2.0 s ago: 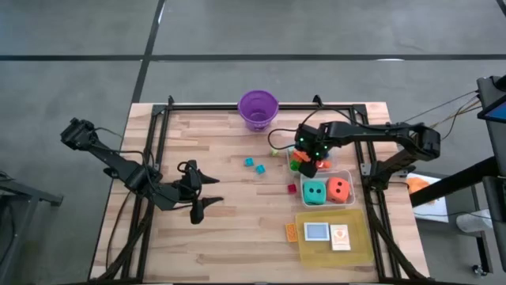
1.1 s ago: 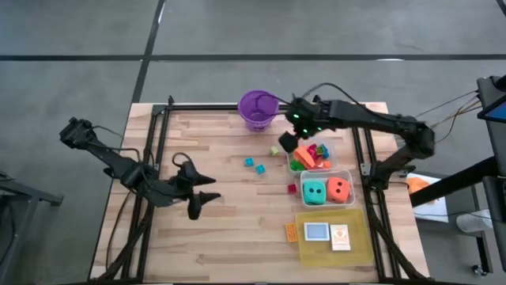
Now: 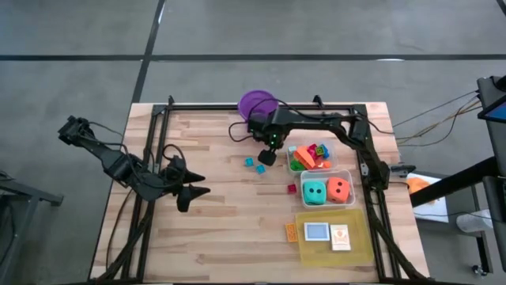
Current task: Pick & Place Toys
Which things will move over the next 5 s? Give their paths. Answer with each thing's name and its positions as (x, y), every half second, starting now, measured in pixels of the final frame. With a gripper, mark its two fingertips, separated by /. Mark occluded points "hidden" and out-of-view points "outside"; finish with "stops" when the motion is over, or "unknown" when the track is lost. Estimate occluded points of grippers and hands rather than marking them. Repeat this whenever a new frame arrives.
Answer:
robot's right gripper: (270, 158)/(276, 146) (271, 156)/(275, 149) (272, 153)/(274, 150) (272, 153)/(273, 150) (272, 150)/(274, 146) (290, 149)/(292, 146) (318, 160)/(320, 157) (318, 162)/(321, 160) (317, 163)/(319, 161) stops

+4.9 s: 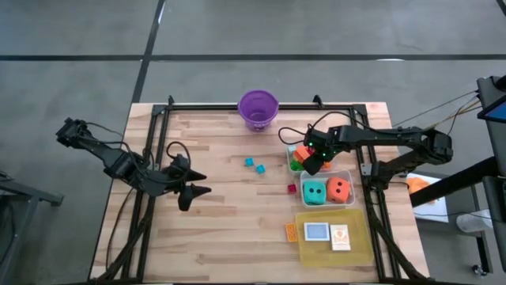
robot's left gripper: (207, 177)/(211, 189) (207, 180)/(211, 191) (207, 180)/(211, 191) (207, 182)/(211, 193) (197, 175)/(201, 185) (186, 176)/(189, 188) stops
robot's right gripper: (314, 162)/(318, 159) (313, 163)/(317, 160) (309, 164)/(318, 157) (297, 160)/(304, 149) (298, 192)/(293, 178) (290, 204)/(287, 190) (289, 199)/(285, 186) (296, 194)/(292, 181) stops

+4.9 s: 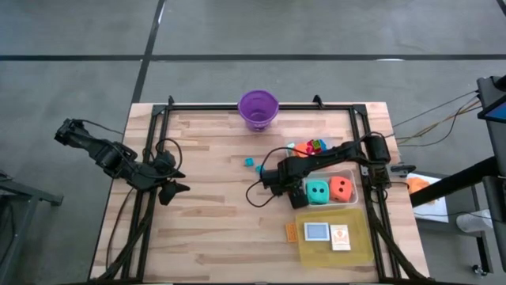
red cube: hidden hidden hidden hidden hidden (278, 161) (294, 154) (310, 146) hidden hidden hidden
robot's right gripper: (294, 193)/(291, 184) (293, 196)/(290, 185) (291, 196)/(289, 186) (291, 195)/(290, 189) (274, 195)/(274, 188) (276, 161)/(279, 156) (303, 150)/(307, 148) (321, 155)/(326, 152) stops

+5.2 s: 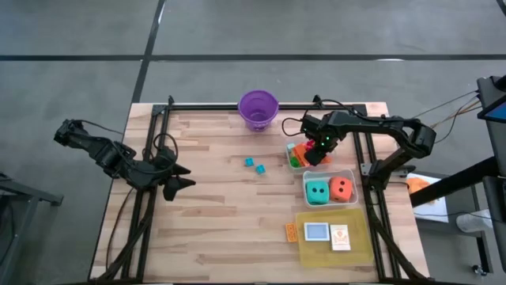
robot's left gripper: (192, 172)/(196, 182) (192, 172)/(196, 182) (192, 172)/(196, 182) (192, 172)/(196, 182) (194, 174)/(196, 186) (193, 178)/(194, 191) (192, 180)/(193, 192) (192, 180)/(193, 192) (192, 180)/(193, 192) (192, 180)/(193, 192) (194, 176)/(197, 187)
robot's right gripper: (320, 156)/(324, 153) (315, 160)/(327, 152) (319, 158)/(331, 149) (306, 155)/(319, 148) (273, 159)/(286, 149) (257, 169)/(269, 159) (259, 174)/(271, 163) (256, 174)/(268, 163) (258, 172)/(265, 166) (260, 171)/(264, 168) (256, 167)/(260, 163)

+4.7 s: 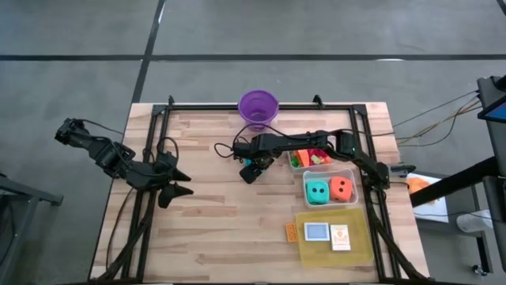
robot's left gripper: (192, 180)/(193, 192) (199, 174)/(203, 187) (211, 163)/(216, 174) (219, 151)/(224, 161) (226, 141)/(232, 151) (241, 137)/(245, 149) (245, 140)/(249, 151) (244, 141)/(248, 152) (244, 141)/(248, 153) (244, 142)/(248, 153) (248, 152)/(250, 165)
robot's right gripper: (258, 171)/(262, 167) (257, 162)/(261, 157) (285, 149)/(289, 144) (312, 155)/(317, 151) (316, 157)/(321, 155) (316, 154)/(322, 152) (313, 155)/(318, 153) (311, 158)/(316, 155) (311, 159)/(317, 155) (308, 163)/(318, 157) (306, 159)/(318, 153)

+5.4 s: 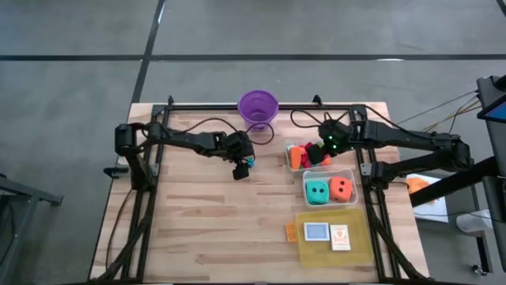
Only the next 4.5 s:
teal cube: (249, 162) (249, 162) (249, 162) (250, 162) (250, 163) (254, 160) (261, 153) (267, 146) (267, 137) (266, 133)
robot's left gripper: (248, 154)/(250, 166) (248, 156)/(250, 168) (247, 158)/(248, 170) (249, 157)/(251, 169) (249, 159)/(251, 171) (249, 162)/(251, 168) (259, 169)/(260, 173) (270, 145)/(270, 147) (270, 136)/(268, 136) (270, 134)/(268, 134)
robot's right gripper: (309, 155)/(321, 150) (309, 158)/(321, 152) (310, 160)/(322, 154) (310, 160)/(322, 154) (310, 160)/(322, 154) (310, 160)/(322, 154) (299, 167)/(307, 156) (284, 159)/(291, 142) (267, 149)/(276, 129) (263, 144)/(274, 125)

